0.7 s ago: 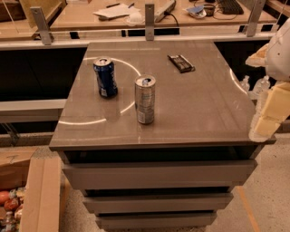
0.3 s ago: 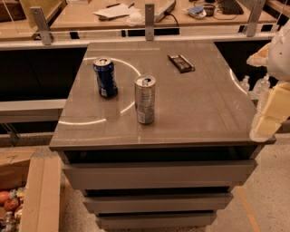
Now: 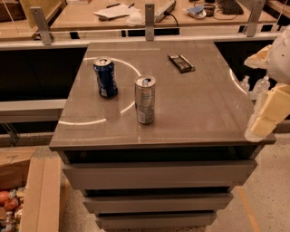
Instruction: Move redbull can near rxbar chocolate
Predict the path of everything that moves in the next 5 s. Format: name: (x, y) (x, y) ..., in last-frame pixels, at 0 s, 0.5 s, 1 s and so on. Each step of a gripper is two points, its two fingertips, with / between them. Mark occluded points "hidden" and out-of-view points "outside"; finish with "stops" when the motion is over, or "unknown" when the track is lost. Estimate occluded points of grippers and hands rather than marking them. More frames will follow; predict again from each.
silver Red Bull can: (145, 100) (145, 100) (145, 100) (145, 100) (145, 100) (145, 100) (145, 100) (145, 100) (145, 100) (145, 99) (158, 90)
robot gripper: (251, 137)/(246, 63) (234, 141)/(235, 75) (211, 137)/(215, 77) (193, 132)/(198, 76) (193, 133)/(198, 76) (175, 137)/(181, 82) (162, 137)/(170, 85) (152, 135)/(161, 85) (142, 126)/(150, 89) (135, 117)/(141, 94) (147, 107)/(154, 87)

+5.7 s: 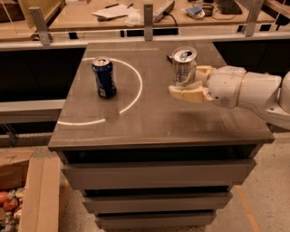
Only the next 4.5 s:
silver Red Bull can: (184, 73) (211, 67) (238, 61) (234, 56) (230, 52) (224, 49) (215, 51) (208, 51) (205, 50) (203, 50)
robot gripper: (171, 89)/(179, 72) (196, 82)/(205, 67) (222, 76)/(231, 62) (218, 70)/(227, 58) (214, 63)/(223, 54) (210, 60)/(217, 52) (203, 60)/(210, 52) (196, 60)/(204, 52) (193, 63)/(203, 50) (190, 68)/(203, 47)

